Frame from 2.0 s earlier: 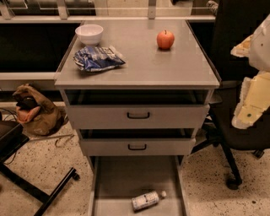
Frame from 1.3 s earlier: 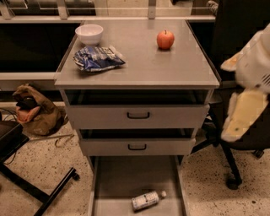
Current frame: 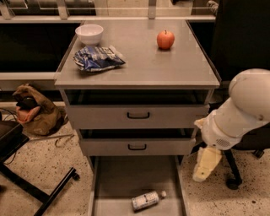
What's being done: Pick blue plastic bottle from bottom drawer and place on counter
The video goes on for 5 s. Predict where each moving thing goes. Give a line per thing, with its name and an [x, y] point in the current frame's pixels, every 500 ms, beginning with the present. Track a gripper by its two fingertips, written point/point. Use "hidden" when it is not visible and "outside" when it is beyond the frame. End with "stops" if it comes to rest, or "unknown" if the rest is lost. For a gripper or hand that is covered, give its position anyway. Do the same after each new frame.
robot gripper: [194, 123]/[197, 179] [183, 136]/[182, 187] [183, 146]/[177, 194] [181, 148]/[175, 195] [174, 162]/[168, 205] [169, 173]/[163, 214] [166, 175]/[161, 214] [156, 184]/[153, 214] [152, 188]/[150, 214] [150, 187]/[147, 214] [148, 185]/[144, 214]

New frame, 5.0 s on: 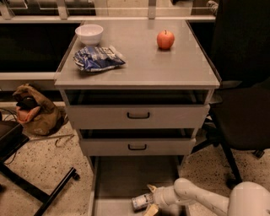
plastic bottle with white label: [148, 200] [148, 200] [148, 200] [148, 198] [145, 205] [146, 201] [146, 199] [145, 190] [145, 183] [145, 177] [146, 171]
robot gripper: [148, 185]/[144, 214] [149, 183]/[143, 214] [150, 182]/[142, 214] [151, 182]/[142, 214] [148, 188]/[140, 213] [146, 191]/[141, 207] [146, 192]/[141, 205] [145, 182]/[140, 197] [144, 175]/[140, 190] [145, 169]/[141, 184] [145, 162]/[141, 178]

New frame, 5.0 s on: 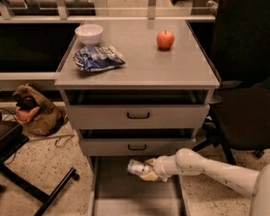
plastic bottle with white label: [146, 171] [144, 159] [142, 151] [143, 144] [149, 140] [149, 123] [150, 105] [151, 102] [155, 94] [159, 85] [160, 77]
robot gripper: [145, 162]/[141, 178] [142, 150]/[138, 166] [139, 141]/[135, 158] [139, 135]/[136, 152] [145, 130]/[141, 147] [144, 114]/[140, 131] [145, 95]/[140, 114] [146, 92]/[142, 111] [149, 83]/[145, 104] [152, 74]/[148, 96] [154, 65]/[150, 88]

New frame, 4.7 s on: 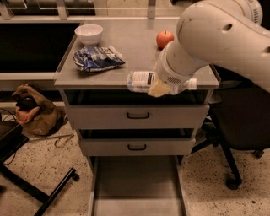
plastic bottle with white label: [160, 83] [160, 74] [159, 72] [159, 74] [159, 73] [159, 73] [159, 73] [163, 44] [168, 29] [171, 31] [171, 45]
robot gripper: [154, 71]/[149, 94] [155, 62]/[151, 85] [156, 61]/[151, 83] [157, 62]/[152, 84] [157, 62]/[152, 84] [157, 62]/[152, 84] [157, 62]/[152, 84] [161, 32]/[155, 57] [165, 18]/[159, 41] [168, 22]/[163, 41] [168, 35]/[163, 54]

